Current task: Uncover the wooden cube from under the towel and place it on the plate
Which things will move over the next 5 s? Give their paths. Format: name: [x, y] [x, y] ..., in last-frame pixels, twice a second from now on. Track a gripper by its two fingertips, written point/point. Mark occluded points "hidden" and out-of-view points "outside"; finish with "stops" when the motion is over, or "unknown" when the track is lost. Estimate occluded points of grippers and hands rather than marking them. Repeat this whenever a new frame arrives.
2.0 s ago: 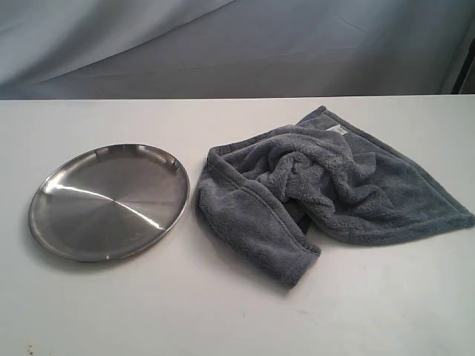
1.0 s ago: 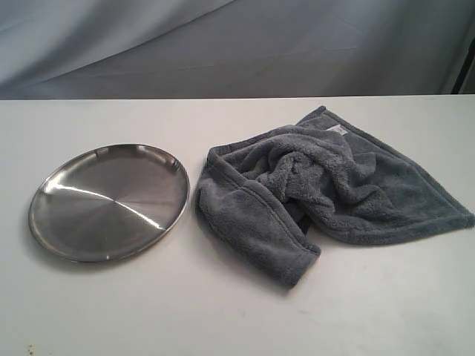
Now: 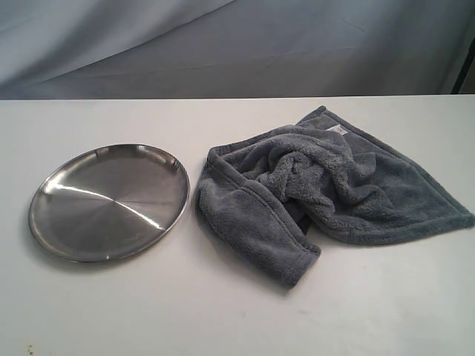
robot's right gripper: outside outside [474, 81]/[474, 81] [338, 70]/[338, 70] [333, 115]/[333, 115] [277, 167]/[277, 167] [264, 83]/[264, 83] [359, 100]/[359, 100] [318, 166]/[318, 166] [269, 95]/[269, 95] [323, 61]/[323, 61]

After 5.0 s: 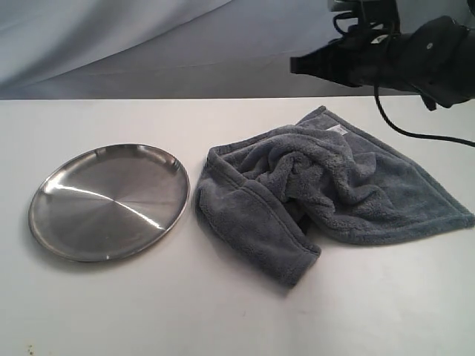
grey towel: [324, 193] [324, 193] [324, 193] [324, 193] [324, 193] [324, 193] [323, 193] [319, 193] [298, 187] [275, 154] [255, 186]
robot's right gripper: [323, 61]/[323, 61] [341, 122]/[341, 122] [334, 150]/[334, 150] [314, 164]/[335, 144] [288, 167]/[327, 127] [260, 180]/[298, 137] [260, 176]/[289, 143] [272, 159]/[276, 156] [267, 109]/[272, 106] [272, 55]/[277, 51] outside

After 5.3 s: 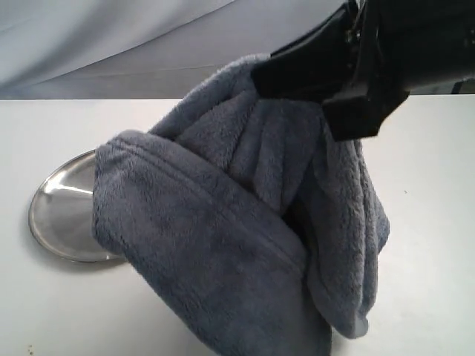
grey towel: [243, 215] [278, 253] [313, 291] [304, 295] [300, 294] stops
robot's right gripper: [262, 78]/[266, 73] [302, 183]/[305, 177] [272, 240]/[275, 235] [226, 328]/[251, 274] [206, 300]/[232, 236] [228, 186]/[266, 131] [277, 93]/[337, 49] [332, 58]/[364, 43] [318, 110]/[318, 110] [300, 133]/[300, 133] [294, 117]/[301, 114]

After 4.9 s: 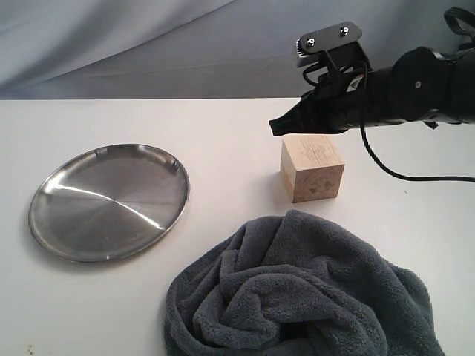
wooden cube: [312, 168] [312, 168] [312, 168] [312, 168] [312, 168] [313, 168] [314, 158] [292, 148] [233, 152] [171, 158] [143, 170]
robot's right gripper: [297, 115]/[298, 115] [271, 131]/[325, 101] [271, 151]/[323, 130] [279, 167]/[330, 149] [283, 167]/[327, 154] [283, 167]/[327, 155] [284, 154]/[328, 141] [262, 149]/[304, 125] [206, 149]/[247, 114] [125, 155]/[171, 126] [88, 169]/[131, 141]

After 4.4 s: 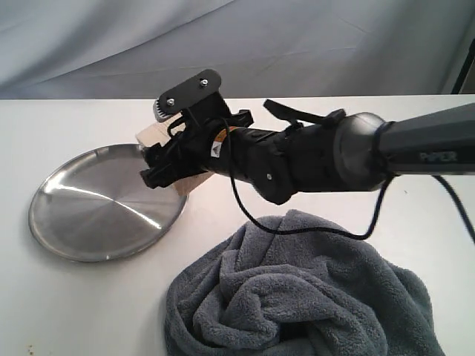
wooden cube: [177, 156] [148, 167] [120, 179] stops
robot's right gripper: [147, 154]/[193, 126] [89, 168]/[133, 139] [89, 176]/[132, 150] [86, 171]/[131, 150] [71, 167]/[126, 136] [63, 133]/[123, 98] [129, 159]/[169, 102] [192, 123]/[206, 105] [327, 62]/[327, 62] [391, 116]/[392, 116] [408, 151]/[409, 151]

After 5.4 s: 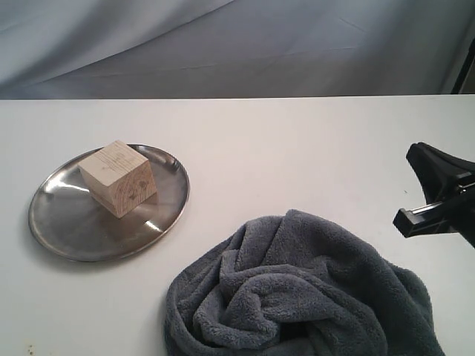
robot's right gripper: [414, 148]/[415, 148] [463, 166]/[463, 166] outside outside outside outside outside outside stops

